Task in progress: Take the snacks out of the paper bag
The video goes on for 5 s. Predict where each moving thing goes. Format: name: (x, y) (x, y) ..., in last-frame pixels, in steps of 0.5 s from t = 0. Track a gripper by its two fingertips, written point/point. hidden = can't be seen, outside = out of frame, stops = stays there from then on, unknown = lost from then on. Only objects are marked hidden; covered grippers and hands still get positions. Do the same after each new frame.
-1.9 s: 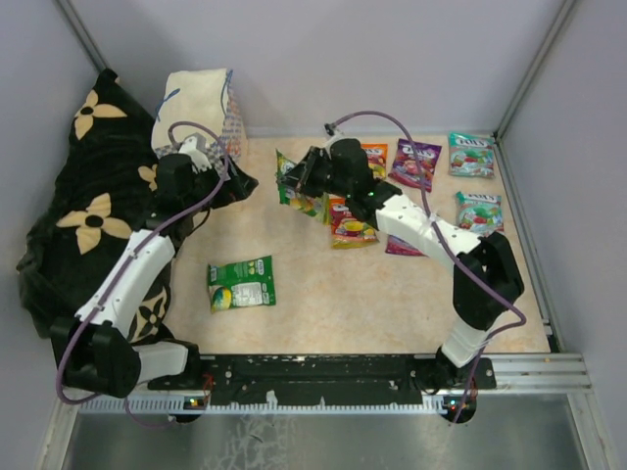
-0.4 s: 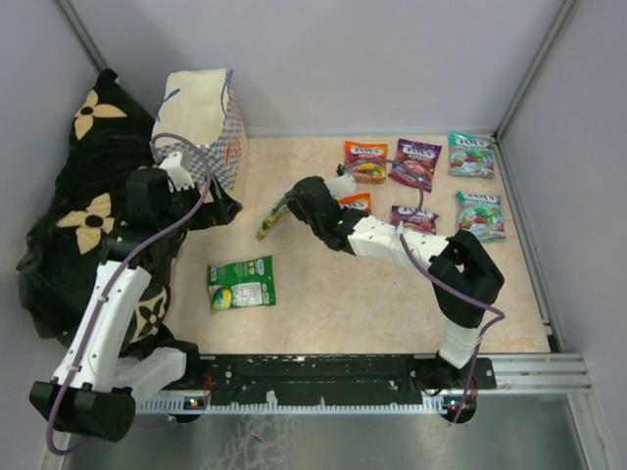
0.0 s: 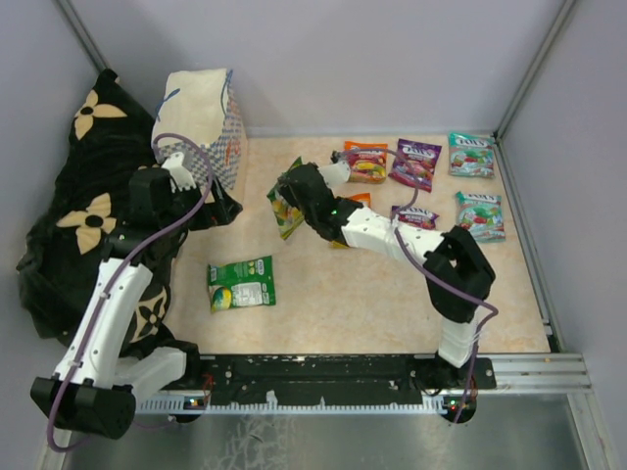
yellow-green candy packet: (290, 199) (261, 212) (264, 212) (271, 212) (284, 214) (286, 215) (285, 207) (290, 180) (294, 170) stops
green candy packet: (241, 284) (241, 284) (241, 284) (241, 284) (241, 284) (241, 284) (241, 284) (241, 284) (252, 277) (274, 257) (285, 249)
robot's left gripper: (210, 211)/(240, 207) (221, 218)/(250, 213) (236, 235)/(258, 224) (250, 226)/(264, 218) (271, 217)/(285, 212) (244, 219)/(267, 213) (228, 269)/(253, 261) (232, 273)/(256, 265) (243, 266)/(267, 260) (274, 243)/(292, 240) (289, 233)/(306, 234)
robot's right gripper: (281, 178)/(281, 178) (264, 133)/(288, 152) (275, 164)/(295, 158) (276, 210)/(284, 206) (296, 226)/(304, 223) (278, 216)/(308, 205) (271, 219)/(297, 213) (279, 177)/(302, 173) (282, 171)/(309, 166) (327, 181)/(354, 176) (350, 215)/(377, 213)

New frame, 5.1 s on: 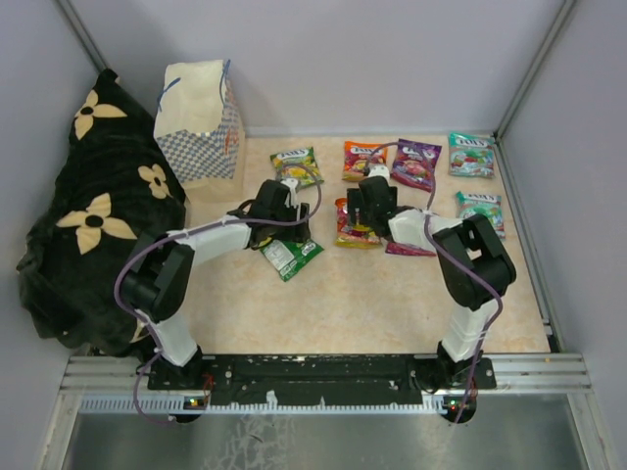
green candy packet: (287, 249) (287, 247) (287, 247) (287, 247) (282, 251) (273, 267) (281, 254) (282, 238) (282, 238) (285, 236) (294, 229)
robot's left gripper: (288, 232)/(309, 235) (259, 215)/(285, 215) (252, 228)/(277, 225) (251, 228)/(276, 225) (252, 223)/(276, 218) (227, 193)/(253, 186) (211, 197)/(240, 190) (212, 204)/(240, 197) (214, 209)/(242, 203) stops
robot's right gripper: (354, 215)/(381, 213) (330, 215)/(360, 195) (326, 269)/(324, 243) (300, 265)/(299, 262) (287, 249)/(287, 249) (265, 252)/(265, 252) (280, 222)/(281, 221) (269, 215)/(297, 200) (274, 230)/(300, 229) (276, 234)/(301, 234) (295, 220)/(320, 221)

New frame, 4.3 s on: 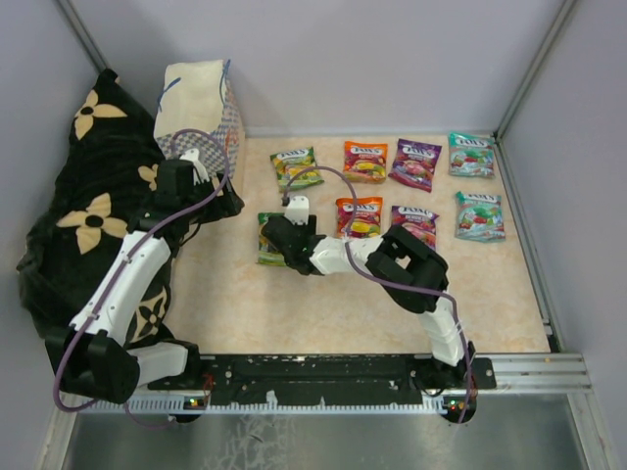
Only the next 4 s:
yellow-green candy packet: (297, 168) (297, 168) (297, 168) (296, 169) (295, 169) (308, 166) (317, 164) stops
green candy packet: (282, 238) (291, 231) (299, 225) (305, 220) stops
robot's left gripper: (214, 210)/(242, 203) (216, 210)/(243, 204) (217, 211)/(245, 205) (219, 212)/(246, 207) (222, 217)/(249, 212) (225, 219)/(252, 215) (227, 220)/(253, 216) (226, 206)/(255, 202) (223, 200)/(251, 201)
robot's right gripper: (277, 236)/(301, 236) (284, 228)/(308, 228) (299, 215)/(329, 216) (274, 148)/(307, 144) (284, 174)/(310, 167) (296, 173)/(323, 169) (308, 167)/(336, 167) (314, 114)/(346, 116) (371, 194)/(406, 195)

